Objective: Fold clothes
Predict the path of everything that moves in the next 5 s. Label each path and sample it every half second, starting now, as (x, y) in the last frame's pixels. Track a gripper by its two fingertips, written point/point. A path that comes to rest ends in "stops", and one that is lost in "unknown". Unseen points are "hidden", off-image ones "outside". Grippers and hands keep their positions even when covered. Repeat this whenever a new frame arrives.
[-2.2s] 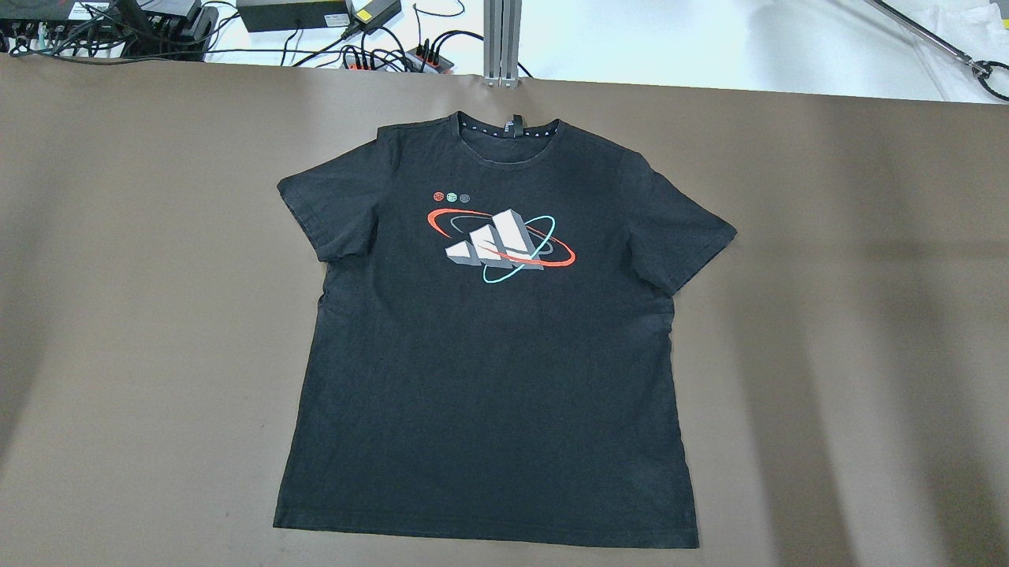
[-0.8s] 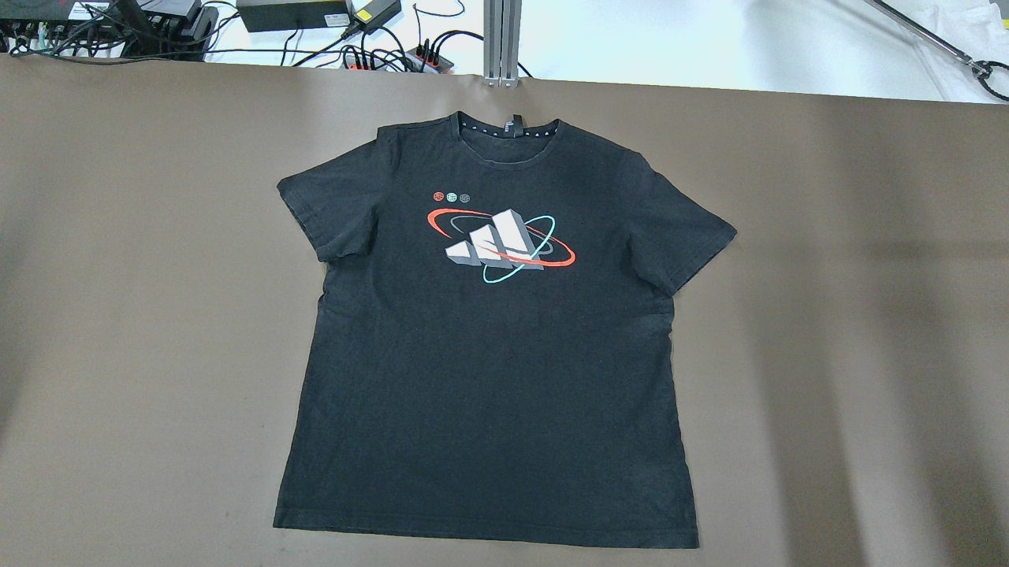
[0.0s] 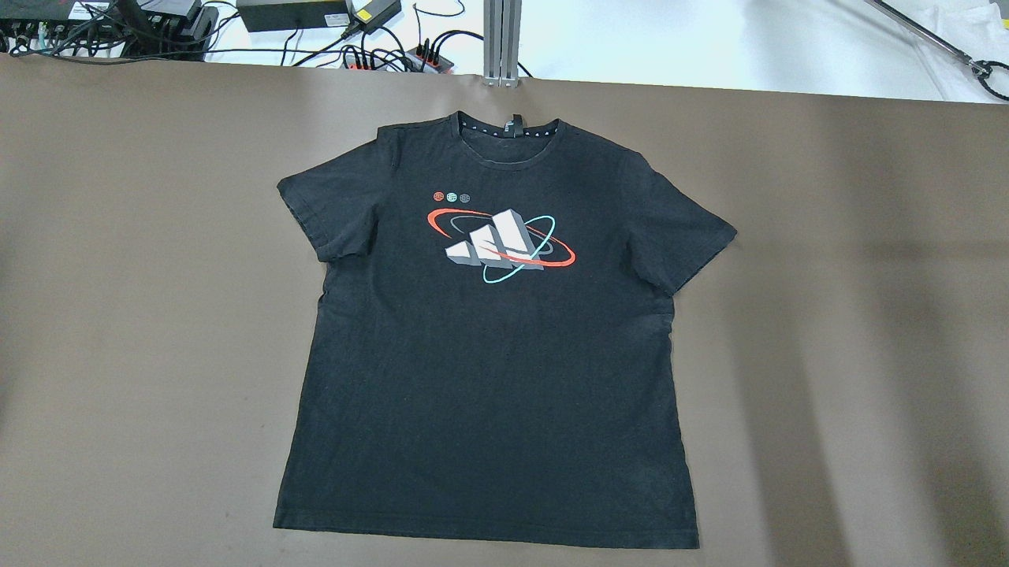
robot's right gripper: outside (860, 212)/(914, 210) (768, 214)/(808, 215) (735, 220)/(772, 220) (722, 225)/(756, 225) (720, 228)/(747, 228) (726, 223)/(727, 223) (698, 206)/(699, 206) (620, 211)/(620, 211) (577, 208)/(578, 208) (580, 209)/(584, 209)

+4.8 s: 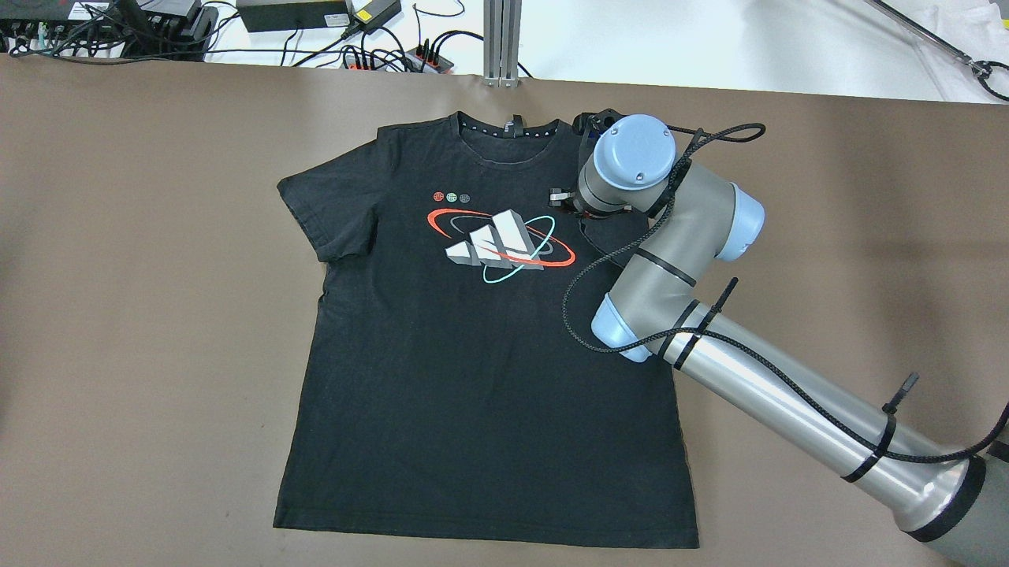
robot's left gripper: outside outside (99, 159)/(151, 169) (240, 173)/(274, 179) (275, 184)/(296, 188) (278, 188)/(294, 191) (311, 172)/(312, 172) (370, 164)/(371, 164) (413, 187)/(414, 187) (421, 194)/(422, 194) (428, 186)/(430, 186)
robot's right gripper: (578, 210)/(580, 210) (568, 205)/(600, 209) (574, 211)/(626, 217) (583, 216)/(635, 222) stops

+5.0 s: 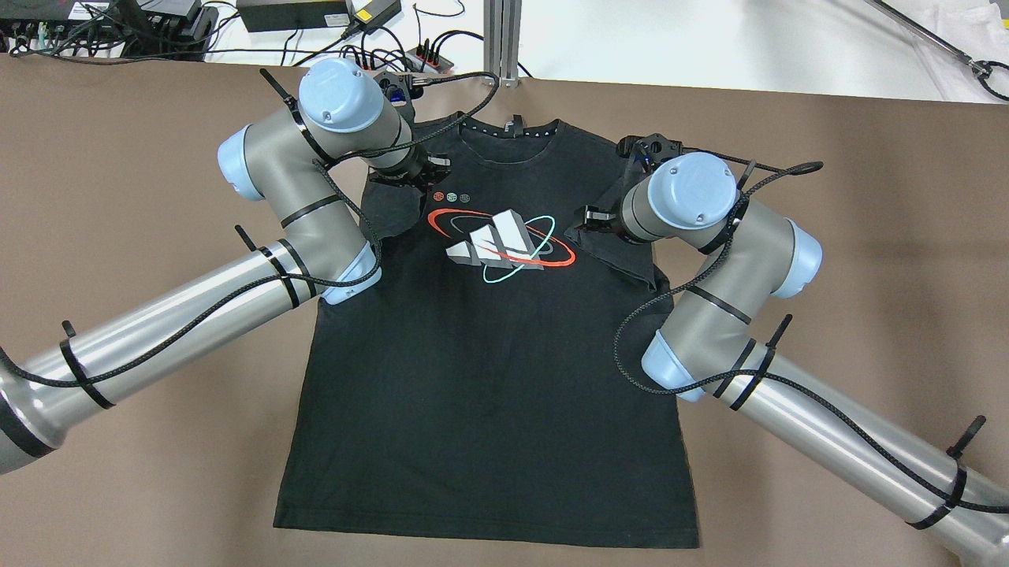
robot's left gripper: (428, 186)/(430, 186) (407, 196)/(441, 192) (386, 226)/(435, 220) (377, 247)/(426, 241) (348, 283)/(399, 277) (333, 332)/(386, 324) (333, 346)/(388, 338) (334, 345)/(388, 337) (337, 347)/(391, 339) (337, 350)/(391, 341) (338, 359)/(393, 352)
robot's right gripper: (586, 224)/(638, 229) (585, 226)/(636, 231) (585, 227)/(636, 232) (579, 235)/(630, 240) (573, 252)/(624, 260) (603, 314)/(656, 324) (641, 407)/(690, 429) (656, 484)/(695, 501) (667, 517)/(704, 533) (675, 530)/(701, 541) (689, 539)/(690, 539)

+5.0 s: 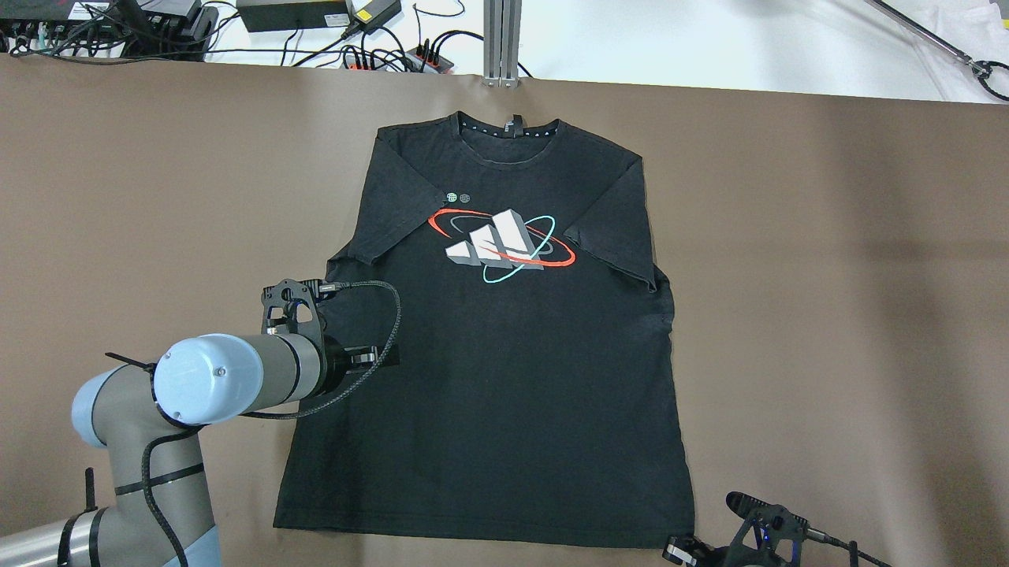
black t-shirt: (494, 339) (494, 339) (494, 339) (494, 339) (494, 339) (494, 339) (494, 339) (489, 345) (484, 348) (488, 311) (491, 274)
robot's left gripper: (339, 361)/(393, 353) (295, 417)/(351, 406) (279, 483)/(324, 473) (276, 510)/(308, 503) (268, 514)/(298, 507) (277, 525)/(294, 521) (278, 525)/(279, 525) (253, 532)/(254, 532) (253, 498)/(254, 498) (267, 391)/(268, 391) (279, 272)/(280, 271)
robot's right gripper: (689, 539)/(690, 539) (687, 538)/(688, 538) (686, 537)/(687, 537) (685, 537)/(686, 537) (684, 537)/(685, 537) (684, 537)/(685, 537) (683, 535)/(684, 536) (693, 534)/(694, 535) (677, 516)/(678, 516) (673, 382)/(674, 383) (707, 262)/(708, 263)

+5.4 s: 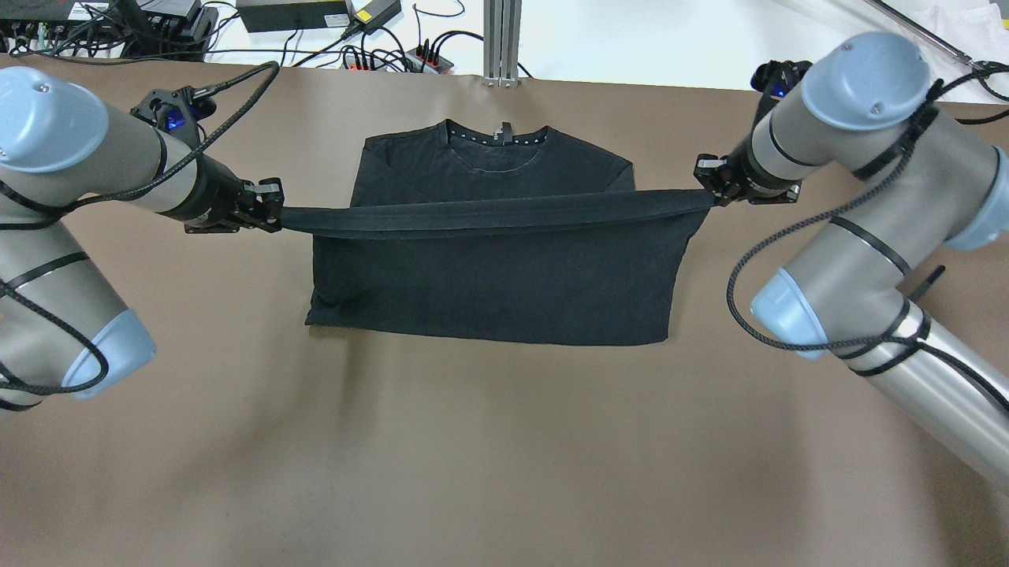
robot's left gripper: (277, 225)/(278, 224) (309, 170)/(310, 170) (328, 140)/(329, 140) (317, 142)/(330, 138) (308, 146)/(336, 137) (308, 147)/(342, 135) (311, 145)/(346, 133) (315, 143)/(350, 132) (320, 144)/(355, 132) (325, 144)/(360, 132) (330, 144)/(365, 132)
robot's right gripper: (719, 196)/(720, 196) (687, 158)/(688, 158) (676, 152)/(677, 153) (667, 159)/(676, 161) (651, 152)/(677, 159) (652, 217)/(684, 229) (648, 279)/(686, 296) (643, 290)/(679, 308) (654, 300)/(660, 303) (659, 312)/(660, 312) (658, 395)/(658, 395)

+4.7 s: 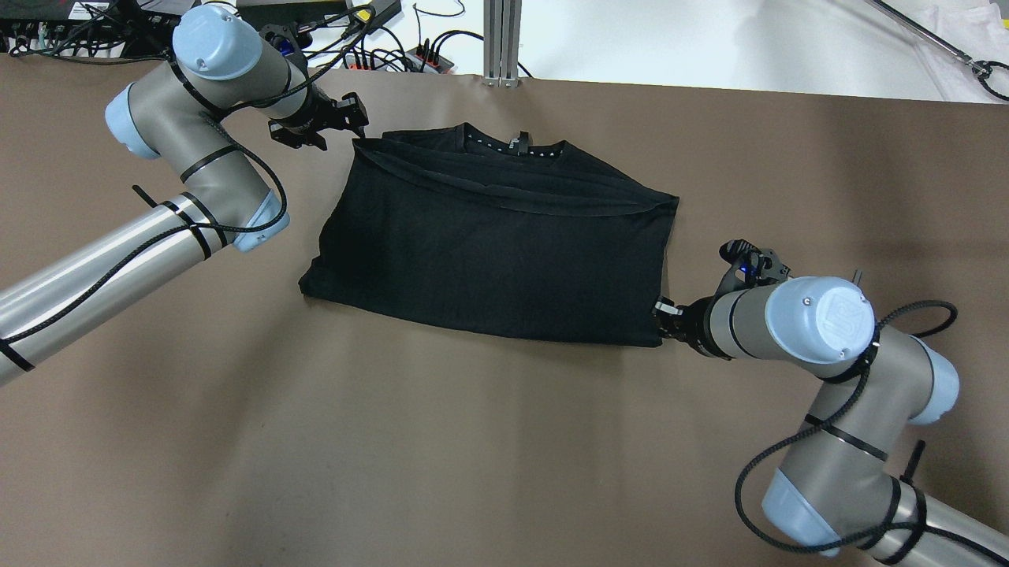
black t-shirt: (494, 241) (508, 266) (508, 266) (508, 266) (508, 266) (508, 266) (510, 273) (524, 322) (538, 395) (539, 406) (539, 406)
robot's left gripper: (327, 144)/(362, 132) (331, 143)/(366, 132) (335, 143)/(370, 131) (340, 149)/(374, 136) (340, 150)/(375, 137) (346, 154)/(381, 142) (351, 156)/(385, 144) (349, 157)/(383, 144) (349, 157)/(384, 144) (340, 197)/(380, 178) (305, 285)/(351, 264)
robot's right gripper: (663, 327)/(663, 327) (645, 456)/(645, 456) (639, 560)/(643, 563) (628, 418)/(652, 436) (628, 393)/(655, 413) (632, 405)/(654, 421) (639, 415)/(640, 415) (628, 501)/(628, 502) outside (570, 541)/outside (580, 404)/(634, 433)

